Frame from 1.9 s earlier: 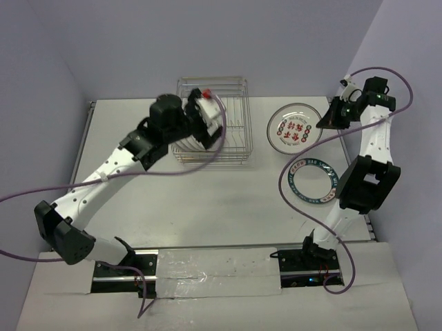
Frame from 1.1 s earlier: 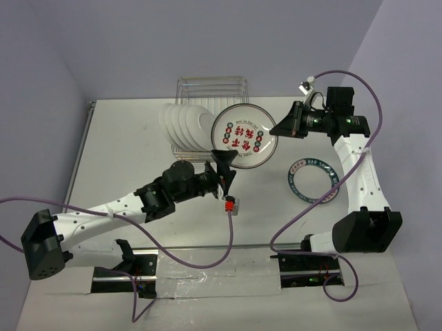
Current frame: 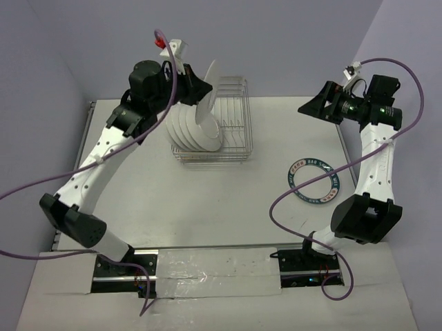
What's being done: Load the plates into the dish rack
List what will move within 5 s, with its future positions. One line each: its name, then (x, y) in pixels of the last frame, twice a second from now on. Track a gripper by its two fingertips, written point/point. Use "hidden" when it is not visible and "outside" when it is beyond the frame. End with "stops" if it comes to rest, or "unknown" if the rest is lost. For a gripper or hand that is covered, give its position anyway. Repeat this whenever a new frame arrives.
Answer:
white plate with red characters: (208, 92) (208, 103) (209, 113) (209, 120) (209, 126) stops
white plate with green rim: (314, 181) (314, 181) (314, 181) (314, 181) (314, 181) (314, 181) (314, 181) (314, 181) (305, 183) (288, 180) (282, 156)
robot's left gripper: (211, 87)/(211, 87) (212, 99)/(212, 99) (206, 98)/(206, 98) (208, 102)/(208, 102) (199, 107)/(210, 98) (185, 75)/(204, 78) (197, 94)/(212, 107) (197, 95)/(212, 108) (198, 97)/(213, 110) (198, 107)/(213, 122) (211, 148)/(213, 175)
robot's right gripper: (299, 109)/(314, 114) (301, 119)/(317, 123) (300, 123)/(317, 126) (300, 126)/(317, 130) (301, 131)/(319, 133) (313, 160)/(334, 156) (323, 173)/(336, 168) (322, 174)/(334, 170) (316, 174)/(319, 173) (306, 169)/(306, 169) (304, 143)/(304, 143)

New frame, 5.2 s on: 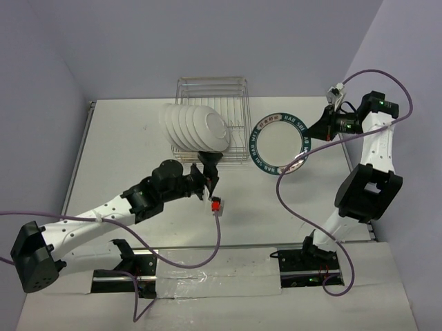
white plate with green rim: (280, 143) (263, 150) (250, 148) (233, 116) (216, 84) (218, 108) (216, 115) (215, 120) (218, 127) stops
robot's left gripper: (223, 155)/(219, 177) (243, 172)/(233, 182) (242, 178)/(242, 179) (236, 177)/(236, 177) (221, 85)/(221, 85) (215, 98)/(215, 98) (213, 103)/(213, 103) (212, 107)/(212, 107) (201, 111)/(214, 102) (141, 78)/(165, 78) (123, 136)/(145, 132)
robot's right gripper: (303, 133)/(303, 133) (286, 138)/(286, 138) (274, 147)/(274, 147) (281, 132)/(290, 128) (311, 103)/(323, 105) (310, 106)/(323, 109) (310, 108)/(323, 111) (309, 110)/(322, 113) (309, 111)/(322, 116) (289, 120)/(310, 118) (281, 138)/(302, 137)

